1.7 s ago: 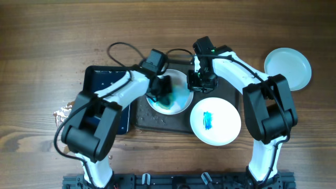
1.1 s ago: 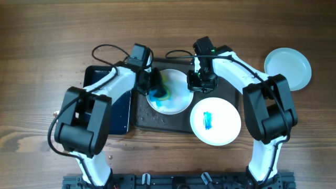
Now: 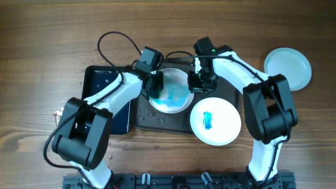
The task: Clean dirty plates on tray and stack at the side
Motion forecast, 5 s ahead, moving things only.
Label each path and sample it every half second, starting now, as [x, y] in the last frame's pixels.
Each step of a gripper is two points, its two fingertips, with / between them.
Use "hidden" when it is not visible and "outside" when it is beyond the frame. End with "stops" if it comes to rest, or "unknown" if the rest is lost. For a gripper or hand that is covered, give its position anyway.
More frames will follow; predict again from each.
green and yellow sponge: [155, 89] [154, 91] [137, 97] [112, 104] [111, 103] [110, 102] [110, 102] [110, 102] hidden hidden hidden
white plate: [171, 91] [171, 91] [171, 92] [171, 92] [171, 91] [167, 92] [147, 78] [125, 75] [100, 69] [105, 78] [111, 86]
robot's left gripper: [156, 82]/[156, 82] [172, 92]/[172, 92] [129, 85]/[129, 85] [107, 102]/[114, 98] [86, 97]/[110, 81] [81, 100]/[106, 83] [37, 125]/[48, 96] stops
robot's right gripper: [192, 92]/[193, 92] [193, 93]/[193, 93] [193, 93]/[193, 93] [193, 93]/[193, 93] [192, 92]/[193, 92] [197, 84]/[197, 84] [172, 71]/[172, 71] [145, 63]/[145, 62] [107, 56]/[107, 56] [98, 58]/[98, 58] [121, 71]/[121, 70]

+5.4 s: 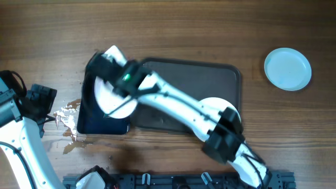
green and yellow sponge: [110, 102] [110, 102] [110, 102] [110, 102] [110, 102] [110, 103] [111, 104] [112, 105] [112, 104] [113, 100] [115, 96]
white plate: [116, 93] [221, 31] [268, 60] [289, 71] [288, 69] stops
robot's left gripper: [39, 125]/[50, 96] [63, 111]/[78, 87] [73, 104]/[90, 83] [73, 105]/[90, 83] [80, 90]/[103, 75] [79, 88]/[111, 81] [99, 96]/[124, 90] [100, 104]/[118, 96] [108, 100]/[120, 95] [110, 98]/[117, 95] [114, 93]/[114, 93]
robot's right gripper: [131, 73]/[132, 73] [251, 35]/[251, 35] [309, 95]/[310, 95] [295, 77]/[303, 87] [224, 34]/[251, 27] [233, 57]/[267, 37] [214, 71]/[242, 69] [210, 105]/[235, 105] [209, 104]/[234, 105] [209, 105]/[234, 105] [213, 115]/[238, 118]

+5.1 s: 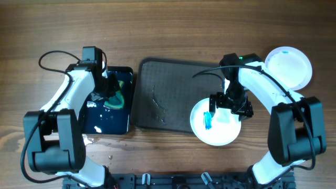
green and yellow sponge: [115, 96] [115, 94] [115, 95] [117, 96] [117, 96] [117, 96] [117, 96] hidden hidden [127, 81] [187, 104]
white plate: [215, 121] [213, 119] [200, 108] [192, 99] stops
robot's left gripper: [114, 93]/[114, 93] [114, 91]/[114, 91] [114, 92]/[114, 92] [107, 84]/[107, 84] [103, 92]/[117, 86] [112, 92]/[118, 89] [110, 89]/[110, 89] [101, 88]/[101, 88] [101, 85]/[101, 85] [121, 77]/[121, 77] [188, 99]/[188, 99]
robot's right gripper: [213, 117]/[238, 120] [228, 131]/[240, 134] [220, 113]/[220, 113] [214, 103]/[215, 103] stops

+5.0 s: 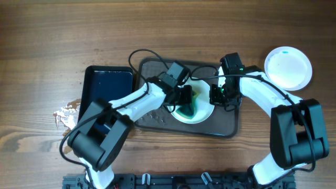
green and yellow sponge: [187, 104] [174, 101] [178, 100] [182, 100] [183, 100] [176, 101] [145, 97] [105, 94] [107, 99] [106, 98] [105, 97]
white plate: [191, 100] [184, 100] [186, 99] [188, 99] [189, 99] [188, 101] [187, 103] [187, 102] [189, 97] [197, 89] [196, 96]
robot's left gripper: [188, 99]/[188, 99] [166, 96]/[166, 96] [189, 97]/[189, 97] [171, 95]/[171, 95] [199, 100]/[199, 100] [172, 89]/[172, 89] [161, 85]/[161, 85] [100, 93]/[100, 93] [91, 85]/[114, 71] [99, 89]/[124, 77] [81, 88]/[103, 71]
robot's right gripper: [213, 103]/[213, 103] [208, 104]/[208, 104] [211, 105]/[211, 105] [210, 104]/[210, 104] [211, 104]/[211, 104] [210, 104]/[210, 104] [210, 105]/[210, 105] [210, 105]/[210, 105] [211, 101]/[211, 101] [230, 87]/[230, 87] [221, 95]/[222, 95]

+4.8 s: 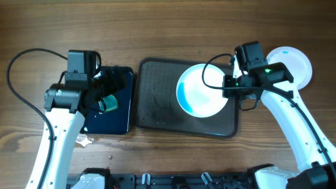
white plate: [202, 90] [164, 88] [124, 78] [109, 73] [106, 69] [106, 65] [104, 87] [235, 38] [303, 72] [286, 66] [284, 65]
robot's left gripper: [99, 89]/[123, 77] [46, 106]/[60, 80] [33, 125]/[41, 97] [33, 125]/[41, 97] [33, 125]/[41, 97] [33, 125]/[41, 97] [34, 126]/[41, 98] [63, 105]/[77, 82] [72, 99]/[88, 77] [73, 99]/[88, 77] [102, 77]/[128, 72]
robot's right gripper: [228, 91]/[228, 91] [180, 84]/[180, 84] [147, 65]/[147, 65] [119, 57]/[119, 57] [105, 57]/[105, 57] [103, 52]/[103, 52] [120, 64]/[121, 64] [259, 42]/[260, 42] [321, 89]/[321, 89] [290, 69]/[308, 87] [253, 35]/[280, 38]

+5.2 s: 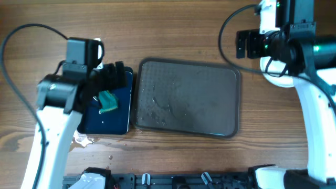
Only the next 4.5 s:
robot's left gripper: [92, 77]/[123, 72] [49, 144]/[87, 137] [45, 148]/[82, 138] stops
robot's right gripper: [237, 42]/[269, 37] [257, 84]/[298, 71] [245, 81]/[282, 67] [243, 77]/[280, 64] [243, 80]/[279, 66] [263, 92]/[307, 81] [243, 99]/[277, 88] [246, 94]/[274, 89] [239, 98]/[267, 94] [240, 98]/[269, 94]

